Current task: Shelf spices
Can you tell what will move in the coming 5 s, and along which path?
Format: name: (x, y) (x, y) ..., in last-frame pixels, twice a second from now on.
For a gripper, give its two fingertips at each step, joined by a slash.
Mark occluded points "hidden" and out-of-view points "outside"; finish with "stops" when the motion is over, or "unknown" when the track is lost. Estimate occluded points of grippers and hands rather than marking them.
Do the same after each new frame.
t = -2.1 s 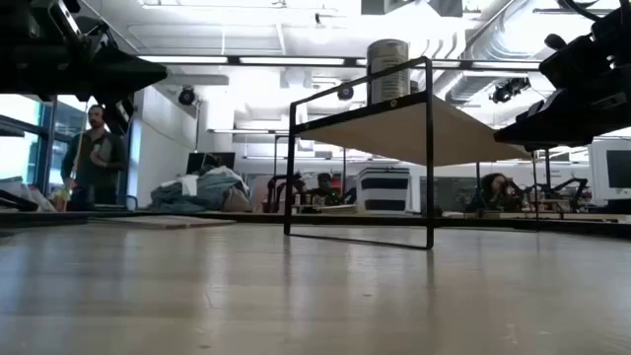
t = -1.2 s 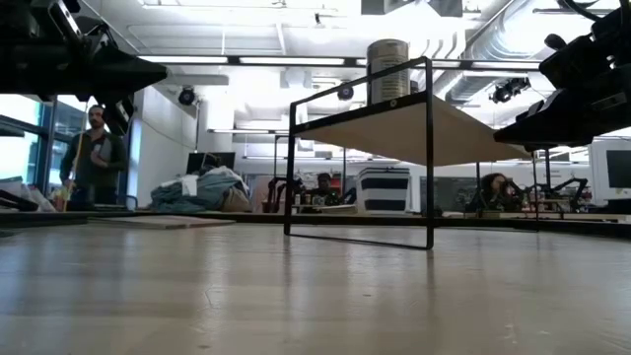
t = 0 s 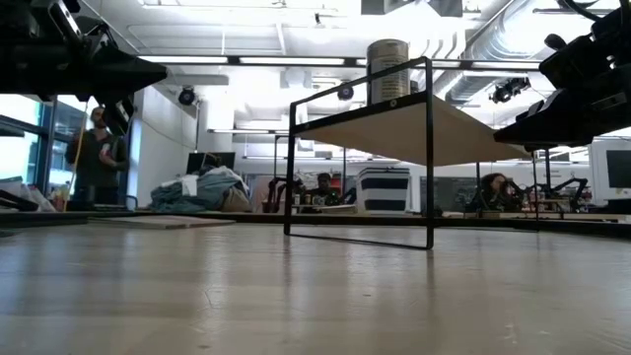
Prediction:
robot's right gripper: (492, 139)/(492, 139) (492, 139)/(492, 139) (492, 139)/(492, 139) (492, 139)/(492, 139) (492, 139)/(492, 139) (492, 139)/(492, 139) (492, 139)/(492, 139) (492, 139)/(492, 139) (492, 139)/(492, 139) (484, 39)/(484, 39) outside

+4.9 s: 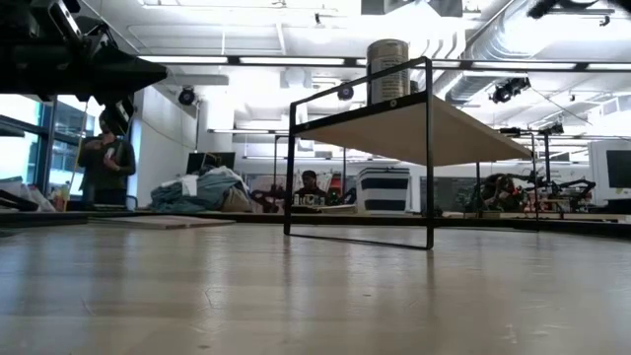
wooden shelf with black frame: (412, 146) (412, 146) (412, 146) (412, 146) (412, 146) (388, 148) (375, 149) stops
beige spice jar: (387, 79) (387, 79) (387, 79) (387, 79) (387, 79) (354, 84) (328, 90) (323, 92) stops
green spice jar with dark lid: hidden hidden hidden hidden hidden (382, 108) (371, 111) stops
robot's left gripper: (167, 73)/(167, 73) (171, 70)/(171, 70) (187, 10)/(187, 10) (246, 27)/(246, 27) (242, 22)/(242, 22) (209, 29)/(209, 29) (185, 38)/(185, 38) (173, 49)/(173, 49) (180, 43)/(180, 43) (171, 84)/(171, 84) (174, 139)/(174, 139)
robot's right gripper: outside outside (459, 24)/(459, 24) (554, 96)/(554, 96) (493, 150)/(493, 150) (401, 137)/(401, 137) (315, 101)/(315, 101) (510, 80)/(510, 80) (525, 85)/(525, 85) (508, 121)/(508, 121) (492, 139)/(492, 139)

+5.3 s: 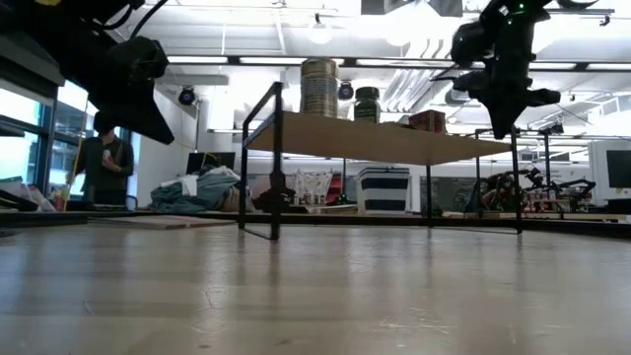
wooden shelf with black frame: (371, 149) (338, 144) (316, 140) (323, 137) stops
beige spice jar: (319, 91) (270, 85) (244, 80) stops
red smoked paprika tin: (427, 127) (409, 118) (408, 106) (417, 101) stops
green spice jar with dark lid: (367, 110) (335, 103) (323, 95) (328, 91) stops
flat brown item: (396, 125) (353, 117) (326, 108) (324, 103) stops
robot's left gripper: (173, 141)/(173, 141) (175, 141)/(175, 141) (175, 141)/(175, 141) (171, 106)/(171, 106) (197, 24)/(197, 12) outside (253, 13)/outside (261, 50)/(240, 38) (266, 60)/(243, 51) (263, 67)/(238, 53) (262, 88)/(238, 72)
robot's right gripper: (495, 136)/(495, 136) (479, 122)/(479, 122) (485, 103)/(485, 103) (513, 101)/(513, 101) (518, 75)/(518, 75) (522, 69)/(522, 69) stops

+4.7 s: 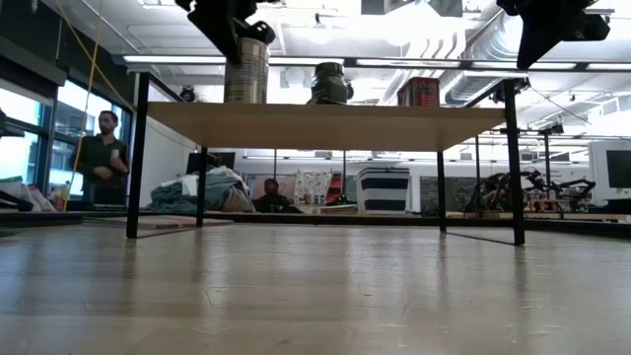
beige spice jar: (246, 76) (246, 76) (246, 74) (219, 52) (92, 9) (18, 81) (20, 154) (27, 162) (33, 170) stops
robot's left gripper: (264, 79)/(239, 65) (262, 89)/(240, 73) (261, 106)/(248, 93) (247, 74)/(239, 58) outside (75, 130)/outside (78, 179)/outside (84, 139)/outside (101, 83)/(56, 57) (102, 76)/(72, 49) (109, 82)/(87, 58)
robot's right gripper: (519, 69)/(519, 69) (519, 68)/(519, 68) (519, 69)/(519, 69) (517, 68)/(517, 68) (491, 50)/(491, 50) (484, 33)/(484, 33) (483, 33)/(483, 33) (484, 28)/(484, 28) (428, 9)/(428, 10) (402, 41)/(413, 52) (401, 66)/(430, 71)

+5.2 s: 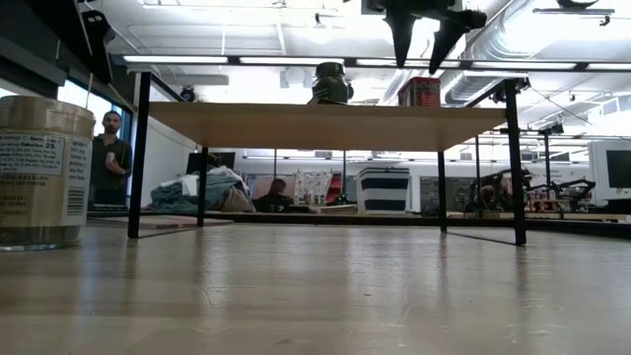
red smoked paprika tin: (419, 101) (420, 101) (421, 101) (424, 93) hidden hidden (542, 162) (561, 201) (564, 200) stops
robot's left gripper: (109, 83)/(88, 59) (106, 83)/(84, 58) (106, 83)/(83, 58) (110, 83)/(89, 59) (113, 82)/(94, 61) (115, 81)/(93, 58) (109, 80)/(81, 51) (112, 80)/(88, 53) (115, 79)/(91, 50) (150, 26)/outside (148, 35)/(141, 6)
robot's right gripper: (402, 69)/(431, 74) (397, 90)/(425, 92) (398, 100)/(428, 102) (410, 115)/(430, 114) (407, 9)/(423, 27) (545, 10)/(535, 44) (515, 184)/(520, 194) (619, 153)/(584, 194) outside/(437, 22) (333, 33)/(363, 55) (313, 74)/(343, 88)

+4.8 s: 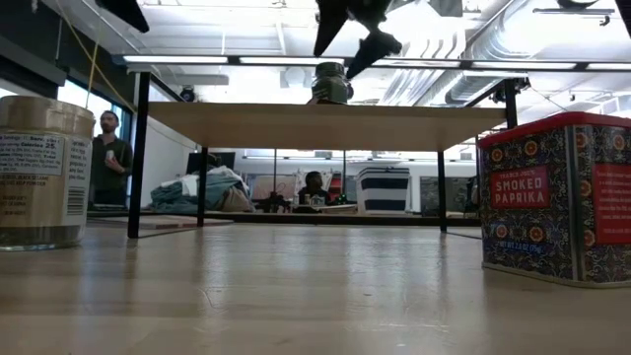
green spice jar with dark lid: (329, 91) (329, 91) (370, 71) hidden hidden (623, 163) (622, 163) hidden hidden hidden hidden
robot's left gripper: (148, 31)/(139, 1) (149, 37)/(143, 9) (151, 36)/(149, 12) (157, 34)/(164, 15) (160, 31)/(171, 13) (161, 31)/(172, 12) (161, 31)/(174, 14) (162, 34)/(176, 19) (175, 33)/(188, 12) (230, 11)/outside (248, 52)/(252, 37)
robot's right gripper: (316, 58)/(345, 78) (314, 97)/(342, 104) (353, 76)/(366, 80) outside outside (598, 159)/(620, 171) (614, 161)/outside outside outside/(517, 22) (354, 40)/(379, 71) (362, 111)/(395, 123)

